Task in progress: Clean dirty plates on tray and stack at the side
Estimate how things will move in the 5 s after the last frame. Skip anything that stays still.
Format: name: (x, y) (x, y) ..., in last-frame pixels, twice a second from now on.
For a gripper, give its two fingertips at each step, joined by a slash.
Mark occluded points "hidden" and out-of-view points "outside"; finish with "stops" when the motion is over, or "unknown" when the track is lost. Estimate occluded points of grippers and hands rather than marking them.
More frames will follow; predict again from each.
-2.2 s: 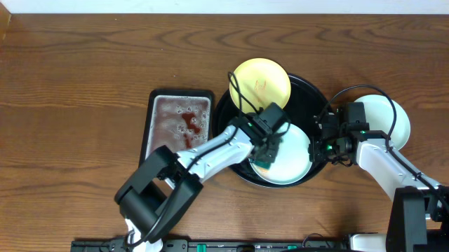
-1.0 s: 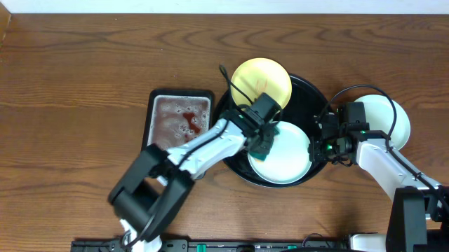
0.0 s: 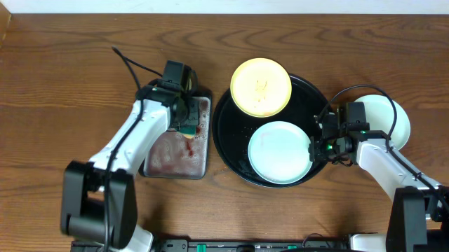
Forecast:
green and yellow sponge: (187, 125) (184, 136) (186, 130) (188, 124) (190, 119) (190, 121) (191, 122) (191, 131) (191, 131) (192, 132) (189, 137)
robot's left gripper: (186, 118)/(187, 117) (176, 130)/(197, 129) (170, 139)/(195, 137) (179, 143)/(186, 142) (169, 137)/(191, 134) (165, 135)/(187, 133) (179, 139)/(181, 138) (168, 128)/(193, 121) (172, 140)/(192, 135) (181, 141)/(187, 140) (175, 121)/(199, 117)

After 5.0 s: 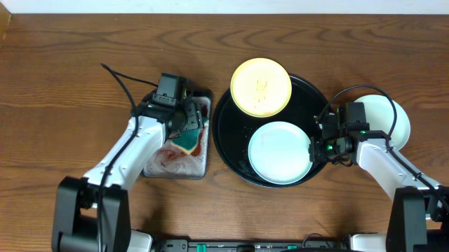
pale green plate: (281, 153) (281, 153) (281, 151) (281, 149) (281, 148) (285, 126) (274, 116) (287, 107) (327, 109) (366, 111) (372, 117)
robot's left gripper: (175, 121)/(199, 117) (184, 130)/(194, 129) (174, 132)/(193, 128) (172, 146)/(197, 139) stops
robot's right gripper: (310, 151)/(310, 151) (310, 151)/(310, 151) (310, 147)/(311, 147) (309, 149)/(312, 149) (311, 141)/(311, 141) (319, 122)/(319, 122) (293, 107)/(293, 107) (297, 99)/(297, 99) (338, 102)/(338, 102) (395, 130)/(395, 130) (411, 142)/(411, 143)

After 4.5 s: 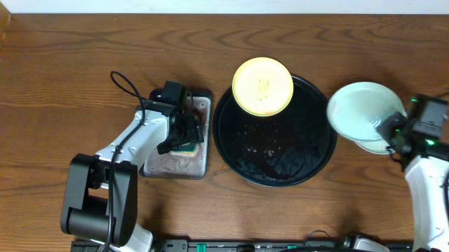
pale green plate: (366, 111) (372, 117) (377, 123) stops
yellow plate: (262, 87) (262, 87) (262, 87) (262, 87) (262, 87) (265, 97) (269, 113) (272, 127) (271, 126) stops
robot's left gripper: (173, 146)/(198, 139) (173, 146)/(198, 139) (173, 146)/(198, 139) (173, 146)/(198, 139) (173, 146)/(198, 139) (173, 146)/(198, 139) (173, 146)/(198, 139) (173, 146)/(198, 139) (173, 146)/(198, 138) (176, 134)/(201, 128) (177, 134)/(196, 130)
robot's right gripper: (395, 130)/(395, 130) (411, 142)/(411, 143) (380, 111)/(395, 127) (317, 86)/(340, 86) (287, 86)/(300, 85) (288, 88)/(289, 88) (300, 114)/(300, 114) (295, 107)/(308, 107) (294, 118)/(300, 118) (297, 121)/(297, 121) (296, 123)/(296, 123)

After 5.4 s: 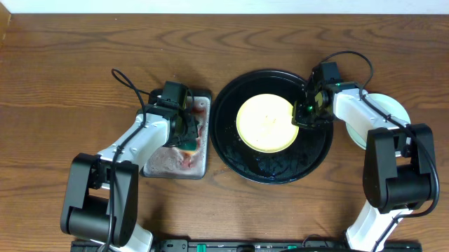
green and yellow sponge: (186, 139) (184, 139) (183, 137) (182, 124) (179, 113) (176, 106) (176, 106) (175, 106) (175, 106) (192, 119) (227, 117)
yellow plate: (267, 123) (267, 123) (267, 123) (267, 123) (267, 123) (267, 123) (267, 123) (267, 123) (267, 123) (266, 123) (257, 134)
robot's left gripper: (185, 135)/(186, 134) (173, 131)/(193, 126) (180, 136)/(188, 134) (181, 122)/(183, 122) (180, 114)/(181, 114) (175, 109)/(176, 109) (175, 109)/(176, 108) (175, 108)/(176, 108) (175, 108)/(176, 108) (186, 125)/(188, 125) (218, 112)/(220, 112)
robot's right gripper: (296, 123)/(296, 123) (296, 123)/(296, 123) (296, 123)/(296, 123) (296, 124)/(296, 124) (296, 124)/(296, 124) (296, 124)/(296, 124) (296, 124)/(296, 124) (296, 124)/(296, 124) (296, 124)/(296, 124) (295, 128)/(295, 128) (285, 134)/(285, 134)

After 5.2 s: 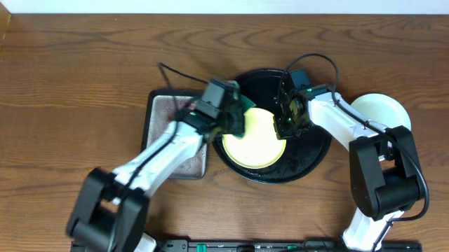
green and yellow sponge: (241, 116) (256, 137) (241, 130) (260, 136) (242, 129) (258, 134) (238, 132) (210, 126) (189, 135) (186, 138) (184, 142)
robot's left gripper: (239, 119)/(241, 119) (253, 141)/(256, 141) (241, 132)/(243, 131) (259, 141)/(260, 141) (232, 133)/(234, 132) (259, 138)/(261, 138) (238, 136)/(240, 136) (200, 119)/(202, 119) (182, 129)/(187, 128) (169, 141)/(193, 138) (182, 146)/(184, 146)

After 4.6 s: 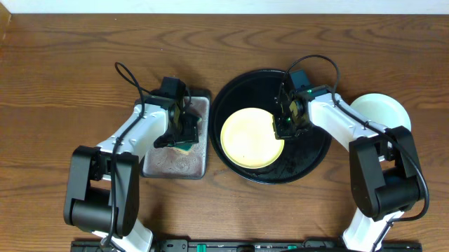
green and yellow sponge: (186, 138) (184, 143) stops
yellow plate: (253, 138) (253, 138) (253, 138) (253, 138) (259, 132) (270, 120) (282, 108) (286, 104) (284, 108) (280, 117) (277, 126)
robot's left gripper: (170, 142)/(194, 139) (182, 147)/(184, 147) (173, 128)/(197, 125) (180, 130)/(192, 129) (174, 128)/(195, 126) (166, 129)/(191, 124) stops
robot's right gripper: (280, 135)/(280, 135) (281, 135)/(281, 135) (281, 135)/(281, 135) (281, 135)/(281, 135) (280, 135)/(280, 135) (279, 129)/(279, 129) (304, 98)/(304, 98) (318, 88)/(318, 88) (312, 97)/(312, 97) (309, 128)/(309, 128) (290, 122)/(307, 126)

